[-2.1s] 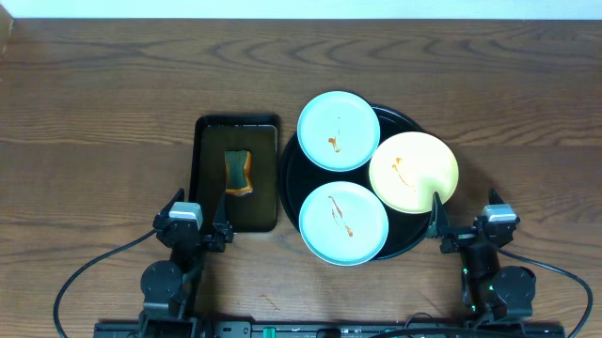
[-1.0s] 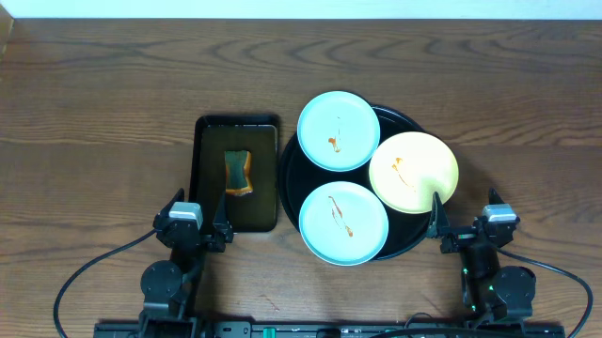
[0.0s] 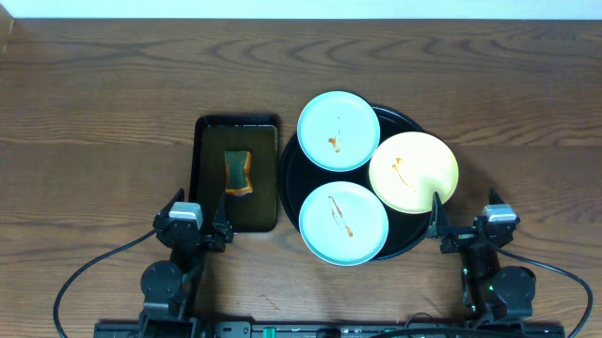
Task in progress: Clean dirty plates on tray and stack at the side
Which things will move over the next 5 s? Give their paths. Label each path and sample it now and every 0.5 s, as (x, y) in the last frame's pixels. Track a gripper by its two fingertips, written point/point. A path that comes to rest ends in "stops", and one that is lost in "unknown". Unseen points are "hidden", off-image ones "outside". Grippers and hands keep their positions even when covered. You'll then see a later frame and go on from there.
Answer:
robot's left gripper: (184, 192)/(223, 195) (184, 193)/(223, 195) (188, 201)/(225, 200) (182, 206)/(222, 203) (187, 190)/(223, 184) (209, 169)/(237, 165) (223, 177)/(248, 175) (230, 172)/(245, 171) (236, 173)/(247, 173) (238, 178)/(239, 178) (238, 179)/(239, 179)
robot's right gripper: (436, 194)/(487, 190) (436, 194)/(487, 191) (439, 186)/(491, 185) (431, 184)/(481, 183) (426, 185)/(475, 183) stops

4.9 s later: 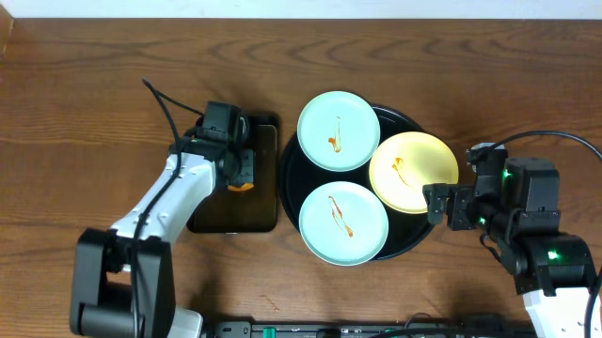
green and orange sponge: (240, 169) (238, 180) (237, 155) (231, 141) (227, 133) (228, 134) (228, 134) (241, 167) (255, 181) (305, 190) (339, 204)
robot's left gripper: (237, 172)/(238, 172) (235, 183)/(237, 183) (230, 156)/(232, 156) (222, 138)/(224, 138) (219, 136)/(221, 136) (219, 139)/(221, 139) (219, 139)/(221, 139) (236, 167)/(238, 167) (248, 184)/(249, 184) (292, 173)/(294, 173) (353, 225)/(355, 225)
robot's right gripper: (425, 189)/(474, 187) (424, 197)/(462, 196) (404, 208)/(431, 209) (383, 218)/(402, 220) (383, 225)/(389, 226) stops

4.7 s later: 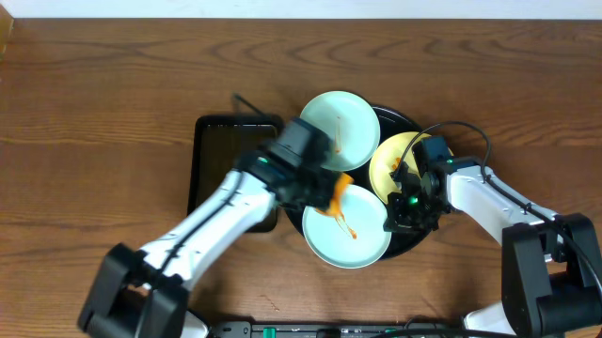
green and orange sponge: (332, 194) (345, 213) (341, 217) (318, 202) (294, 182) (255, 172) (238, 168) stops
light blue plate: (346, 225) (346, 226) (346, 226) (345, 225) (345, 227) (342, 228) (365, 203) (375, 184) (373, 173) (371, 164) (378, 157)
robot's left gripper: (331, 196)/(333, 196) (359, 236)/(360, 236) (333, 209)/(335, 209) (310, 203)/(312, 203) (288, 182)/(290, 182) (243, 171)/(244, 171) (227, 169)/(230, 167) stops
robot's right gripper: (386, 228)/(386, 228) (386, 228)/(386, 228) (386, 229)/(386, 229) (384, 229)/(384, 229) (385, 228)/(386, 228) (381, 226)/(381, 226) (401, 198)/(401, 198) (430, 174)/(430, 174) (417, 170)/(417, 170) (390, 144)/(390, 144) (405, 148)/(405, 148)

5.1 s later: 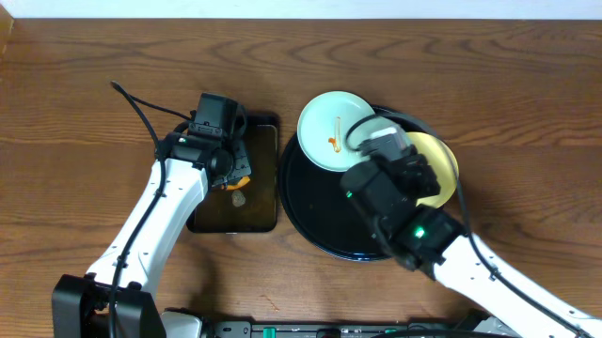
green and orange sponge: (235, 168) (235, 168) (235, 168) (235, 168) (235, 168) (235, 168) (236, 168) (247, 168) (331, 187) (384, 213) (395, 220)
light blue plate: (386, 158) (437, 145) (518, 159) (509, 175) stops
yellow plate: (414, 173) (414, 173) (414, 173) (414, 173) (414, 173) (414, 173) (398, 190) (382, 203) (372, 208) stops
robot's left gripper: (227, 168)/(230, 167) (227, 168)/(230, 167) (227, 168)/(230, 167) (227, 168)/(230, 167) (227, 168)/(230, 167) (227, 169)/(230, 168) (228, 169)/(230, 168) (247, 168)/(249, 168) (328, 187)/(330, 187) (386, 214)/(388, 214) (392, 219)/(393, 220)
robot's right gripper: (412, 149)/(412, 149) (484, 146)/(484, 146) (564, 179)/(564, 179) (531, 163)/(543, 173) (458, 172)/(478, 180) (441, 188)/(456, 194) (437, 196)/(437, 196) (421, 206)/(421, 206) (412, 211)/(412, 211) stops

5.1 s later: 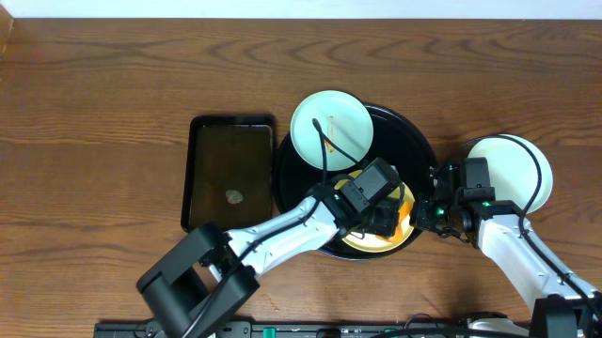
green and orange sponge: (395, 221) (378, 223) (357, 204) (336, 187) (299, 182) (277, 178) (271, 177) (271, 177) (266, 176) (252, 173) (238, 171)
yellow plate: (373, 210) (372, 209) (372, 207) (371, 207) (370, 206) (368, 205) (362, 199) (374, 181) (397, 177) (403, 168) (408, 159)
robot's left gripper: (390, 221)/(392, 221) (373, 221)/(375, 221) (352, 202)/(353, 202) (333, 180)/(335, 180) (276, 178)/(278, 178) (261, 176)/(262, 176) (260, 177)/(262, 176) (260, 177)/(262, 177) (255, 175)/(257, 175) (227, 168)/(229, 168) (226, 168)/(228, 168)
robot's right gripper: (412, 213)/(412, 213) (412, 215)/(412, 215) (412, 216)/(412, 216) (412, 216)/(412, 216) (412, 207)/(416, 208) (408, 209)/(410, 209) (396, 199)/(396, 199) (421, 175)/(421, 175) (440, 170)/(440, 170) (445, 145)/(445, 145) (440, 146)/(440, 146)

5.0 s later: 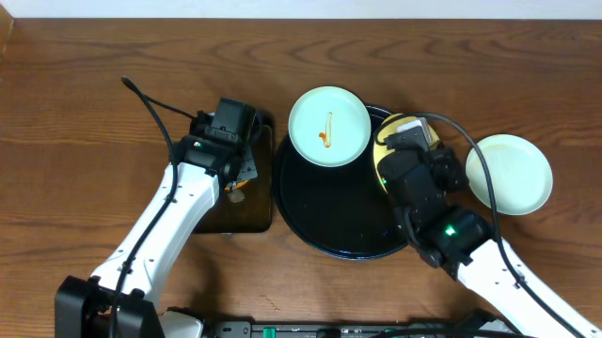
green and orange sponge: (238, 171) (238, 171) (238, 171) (238, 171) (238, 171) (238, 171) (238, 171) (240, 169) (254, 165) (304, 173) (336, 198)
yellow plate: (408, 159) (443, 164) (477, 170) (512, 176) stops
light blue plate: (329, 127) (329, 127) (329, 127) (329, 127) (329, 127) (329, 127) (331, 128) (340, 151) (344, 181) (339, 196) (338, 199)
robot's left gripper: (226, 168)/(228, 168) (226, 168)/(228, 168) (226, 168)/(228, 168) (226, 169)/(228, 168) (226, 169)/(228, 168) (226, 169)/(228, 169) (226, 169)/(228, 169) (226, 169)/(228, 169) (250, 165)/(251, 165) (301, 169)/(303, 169) (336, 200)/(337, 200)
robot's right gripper: (440, 146)/(440, 146) (496, 154)/(496, 154) (558, 182)/(558, 182) (519, 156)/(537, 169) (435, 128)/(462, 129) (379, 98)/(400, 95) (367, 127)/(377, 128) (378, 153)/(378, 153) (384, 179)/(384, 179) (378, 195)/(378, 195) (378, 196)/(378, 196)

